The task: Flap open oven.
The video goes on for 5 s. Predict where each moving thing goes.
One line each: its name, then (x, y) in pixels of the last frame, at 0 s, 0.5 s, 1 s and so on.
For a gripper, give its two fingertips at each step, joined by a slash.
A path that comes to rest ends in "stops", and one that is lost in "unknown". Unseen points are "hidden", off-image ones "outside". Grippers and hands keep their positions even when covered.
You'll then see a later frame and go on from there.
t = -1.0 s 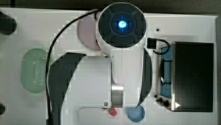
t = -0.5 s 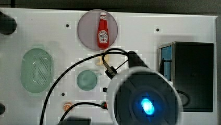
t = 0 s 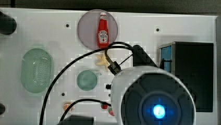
blue oven door with black handle: (166, 72) (166, 72) (166, 72) (166, 72) (166, 72) (166, 72) (165, 72) (161, 72) (152, 71) (148, 71) (147, 71)
gripper: (130, 88)/(120, 76) (138, 84)/(133, 78) (166, 76)/(159, 72) (171, 76)/(165, 75) (173, 76)/(167, 75) (172, 75)/(166, 75) (171, 74)/(166, 74) (162, 72)/(157, 73) (148, 70)/(143, 71) (134, 75)/(131, 75) (132, 70)/(128, 70)

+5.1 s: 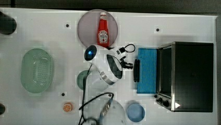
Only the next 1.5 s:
gripper: (131, 68)/(126, 67) (119, 56)/(114, 52) (121, 71)/(116, 66) (125, 80)/(120, 73)

